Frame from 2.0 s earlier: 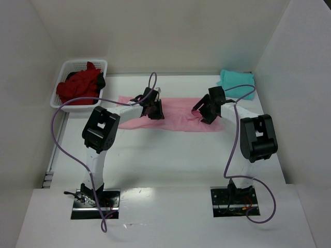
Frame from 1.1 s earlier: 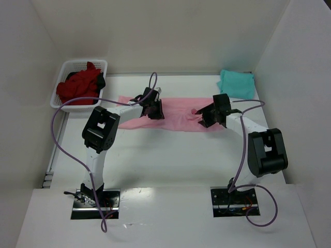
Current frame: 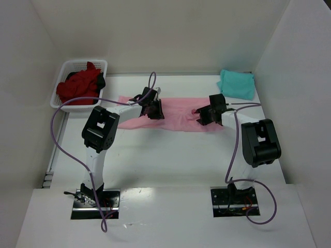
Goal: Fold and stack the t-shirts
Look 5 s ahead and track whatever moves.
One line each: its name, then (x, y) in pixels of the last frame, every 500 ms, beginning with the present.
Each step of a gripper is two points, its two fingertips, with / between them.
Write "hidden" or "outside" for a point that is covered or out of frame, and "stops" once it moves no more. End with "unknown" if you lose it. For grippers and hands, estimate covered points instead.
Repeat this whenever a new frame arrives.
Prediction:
pink t-shirt: (171, 114) (171, 114) (171, 114) (171, 114) (171, 113) (170, 113) (168, 112) (162, 110) (161, 110) (159, 110) (158, 110)
robot's left gripper: (161, 118)/(163, 118) (161, 118)/(163, 118) (161, 118)/(163, 118) (161, 118)/(163, 118) (161, 118)/(163, 117) (161, 117)/(163, 117) (157, 116)/(159, 115) (149, 113)/(152, 112) (147, 114)/(152, 113) (143, 112)/(151, 111) (133, 108)/(138, 108)
robot's right gripper: (195, 113)/(197, 120) (195, 114)/(196, 117) (195, 116)/(195, 116) (194, 104)/(194, 104) (192, 101)/(194, 104) (201, 99)/(205, 104) (207, 116)/(207, 116) (209, 121)/(209, 121) (204, 113)/(214, 123) (198, 125)/(207, 132) (206, 126)/(208, 127)

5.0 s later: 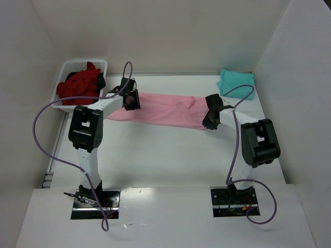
pink t-shirt: (157, 110) (163, 111) (166, 111) stops
robot's left gripper: (134, 109)/(139, 108) (130, 109)/(134, 109) (129, 110)/(133, 109) (121, 111)/(129, 110) (114, 112)/(125, 109) (119, 109)/(123, 108) (119, 108)/(120, 108) (114, 107)/(118, 106) (114, 106)/(124, 104) (127, 93)/(138, 94) (132, 108)/(139, 109)
robot's right gripper: (206, 126)/(207, 127) (215, 127)/(218, 129) (217, 125)/(222, 128) (217, 125)/(222, 129) (220, 126)/(223, 128) (222, 125)/(224, 127) (222, 126)/(224, 127) (221, 124)/(227, 128) (214, 108)/(227, 116) (210, 102)/(220, 107) (212, 105)/(215, 106)

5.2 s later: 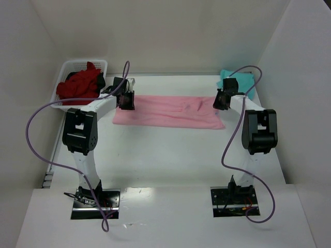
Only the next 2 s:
robot's left gripper: (132, 109)/(134, 109) (128, 109)/(134, 109) (123, 108)/(130, 108) (123, 108)/(130, 108) (122, 112)/(132, 112)
robot's right gripper: (214, 107)/(215, 107) (210, 106)/(212, 107) (204, 114)/(204, 114) (206, 116)/(206, 116) (205, 112)/(205, 112)

